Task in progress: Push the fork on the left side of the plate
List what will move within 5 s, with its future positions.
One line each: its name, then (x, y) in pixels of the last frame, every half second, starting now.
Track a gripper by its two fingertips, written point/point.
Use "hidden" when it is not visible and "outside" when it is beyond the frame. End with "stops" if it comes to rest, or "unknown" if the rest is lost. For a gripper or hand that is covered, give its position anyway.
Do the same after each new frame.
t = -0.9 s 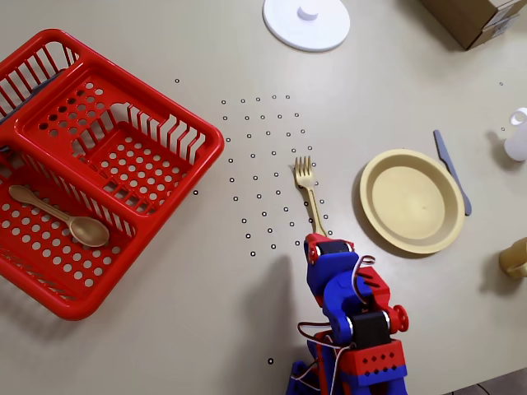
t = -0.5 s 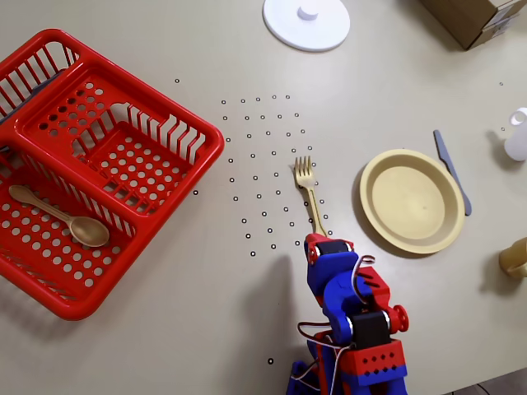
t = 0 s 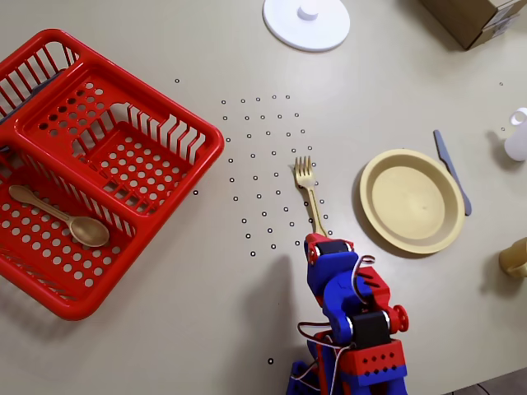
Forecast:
beige plastic fork: (312, 202) (312, 202) (312, 202) (312, 202) (312, 202) (312, 202) (312, 202) (312, 202) (316, 201) (325, 200) (335, 198)
red and blue gripper: (310, 236)/(308, 244) (310, 236)/(308, 244) (309, 234)/(307, 242) (302, 224)/(302, 233) (297, 216)/(298, 224) (299, 212)/(300, 219) (301, 209)/(302, 215) (304, 205)/(305, 210) (311, 201)/(312, 207) (321, 198)/(322, 204) (331, 196)/(332, 202)

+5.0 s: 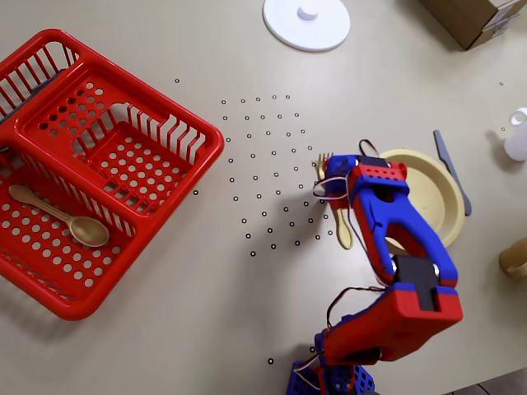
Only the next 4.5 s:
beige plastic fork: (335, 198) (345, 197) stops
red and blue gripper: (331, 196)/(332, 202) (342, 193)/(343, 200) (342, 193)/(343, 199) (335, 188)/(335, 201) (327, 202)/(325, 217) (320, 214)/(317, 234) (310, 219)/(310, 245) (304, 225)/(305, 249) (303, 232)/(301, 248) (301, 236)/(299, 247)

